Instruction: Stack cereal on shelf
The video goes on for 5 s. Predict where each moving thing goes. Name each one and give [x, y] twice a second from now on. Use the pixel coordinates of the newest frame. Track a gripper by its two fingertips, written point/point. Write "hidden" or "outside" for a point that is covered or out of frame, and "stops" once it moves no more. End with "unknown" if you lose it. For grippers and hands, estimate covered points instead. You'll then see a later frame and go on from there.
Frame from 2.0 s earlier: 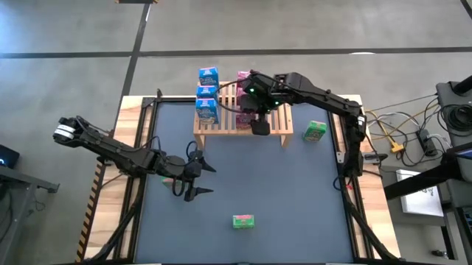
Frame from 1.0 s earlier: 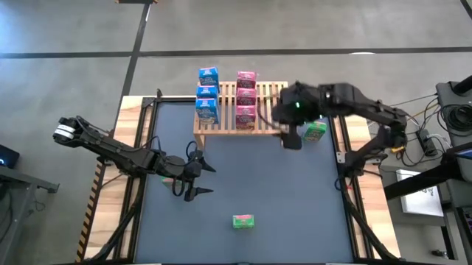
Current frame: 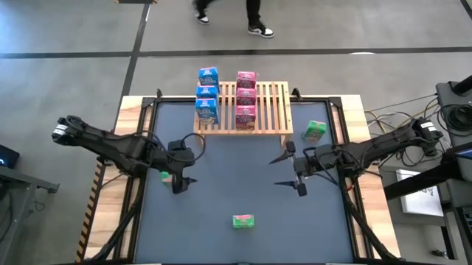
green cereal box: [174, 180] [174, 180] [174, 180] [174, 180] [174, 180] [174, 180] [174, 180] [175, 180] [176, 181] [185, 175] [198, 173]
robot's left gripper: [195, 163]/[197, 181] [177, 168]/[180, 185] [167, 163]/[169, 180] [167, 166]/[169, 183] [169, 171]/[171, 183] [171, 173]/[172, 182] [171, 173]/[172, 182] [171, 174]/[172, 182] [171, 174]/[172, 181] [179, 168]/[179, 176] [191, 167]/[191, 175]
robot's right gripper: [274, 183]/[269, 164] [273, 183]/[268, 164] [269, 185]/[265, 167] [268, 185]/[264, 166] [267, 185]/[263, 167] [267, 185]/[263, 167] [268, 185]/[263, 167] [268, 185]/[263, 167] [267, 184]/[262, 165] [264, 182]/[260, 163] [234, 180]/[234, 161]

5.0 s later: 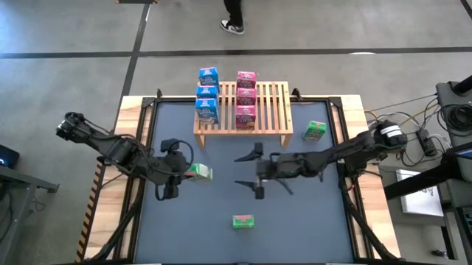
green cereal box: [198, 173] [204, 173] [210, 174] [210, 174] [222, 166] [249, 134] [280, 90] [276, 82] stops
robot's left gripper: [191, 167]/[191, 175] [201, 168]/[201, 177] [203, 169]/[203, 178] [204, 169]/[204, 178] [196, 160]/[197, 178] [190, 155]/[189, 175] [187, 156]/[185, 176] [189, 158]/[187, 178] stops
robot's right gripper: [234, 180]/[234, 161] [218, 183]/[219, 164] [216, 183]/[217, 165] [217, 179]/[217, 169] [224, 176]/[224, 166] [268, 133]/[269, 123] [282, 98]/[284, 90] [279, 89]/[280, 83] [275, 87]/[276, 81] [275, 91]/[276, 84] [280, 94]/[282, 85]

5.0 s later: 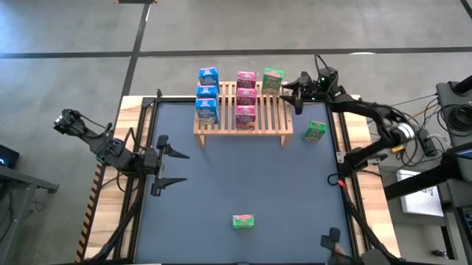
green cereal box: [243, 222] [243, 222] [243, 222] [243, 222] [243, 222] [243, 222] [244, 214] [244, 207] [244, 199] [244, 186] [245, 172]
robot's left gripper: [190, 159]/[187, 179] [192, 161]/[190, 181] [209, 176]/[208, 194] [230, 202]/[227, 221] [241, 214]/[238, 233] [240, 209]/[238, 229] [238, 211]/[237, 225] [241, 214]/[240, 222] [240, 196]/[239, 204] [238, 166]/[237, 175] [239, 163]/[238, 172]
robot's right gripper: [280, 94]/[282, 85] [294, 103]/[297, 93] [300, 113]/[303, 101] [299, 113]/[302, 102] [299, 113]/[302, 102] [299, 114]/[302, 103] [299, 114]/[302, 103] [299, 114]/[302, 103] [298, 118]/[299, 108] [292, 137]/[290, 125] [281, 149]/[278, 136]

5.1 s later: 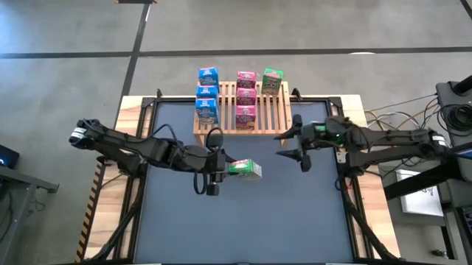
green cereal box: [245, 169] [244, 167] [244, 165] [243, 162] [243, 161] [250, 147] [259, 129] [273, 108] [278, 99] [278, 95] [280, 92]
robot's left gripper: [238, 163]/[238, 172] [239, 158]/[239, 167] [237, 157]/[237, 165] [237, 157]/[237, 165] [238, 157]/[238, 165] [235, 152]/[235, 168] [215, 145]/[215, 163] [202, 143]/[202, 161] stops
robot's right gripper: [276, 151]/[274, 139] [261, 161]/[258, 149] [257, 167]/[253, 154] [253, 171]/[248, 153] [252, 169]/[248, 156] [252, 166]/[250, 156] [265, 140]/[264, 129] [279, 113]/[279, 104] [282, 104]/[283, 97] [282, 101]/[284, 94] [285, 97]/[287, 90]

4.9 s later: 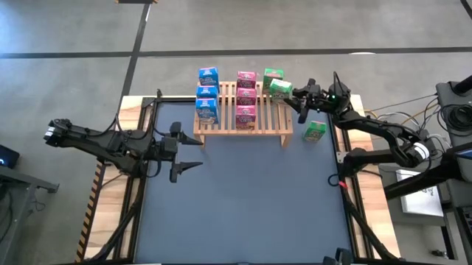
green cereal box: [280, 91] [279, 96] [276, 100] stops
robot's right gripper: [284, 98]/[286, 91] [284, 101]/[285, 94] [279, 107]/[279, 100] [276, 106]/[276, 99] [276, 107]/[276, 100] [277, 107]/[276, 98] [287, 109]/[287, 99] [303, 116]/[306, 106] [308, 125]/[312, 116] [305, 124]/[310, 114] [310, 128]/[314, 116]

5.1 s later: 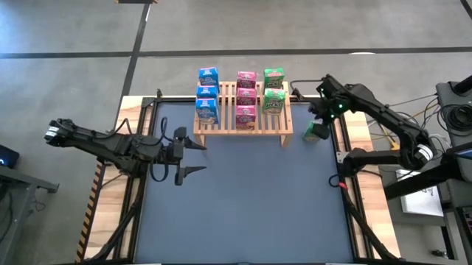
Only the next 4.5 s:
green cereal box: [315, 131] [315, 131] [315, 131] [315, 131] [315, 131] [315, 131] [316, 131] [317, 129] [316, 124] [313, 121]
robot's right gripper: [310, 131]/[314, 118] [311, 131]/[315, 117] [312, 129]/[316, 116] [311, 129]/[315, 116] [309, 133]/[313, 121] [312, 130]/[314, 121] [314, 129]/[316, 122] [317, 128]/[319, 123] [319, 121]/[322, 115] [316, 119]/[318, 113]

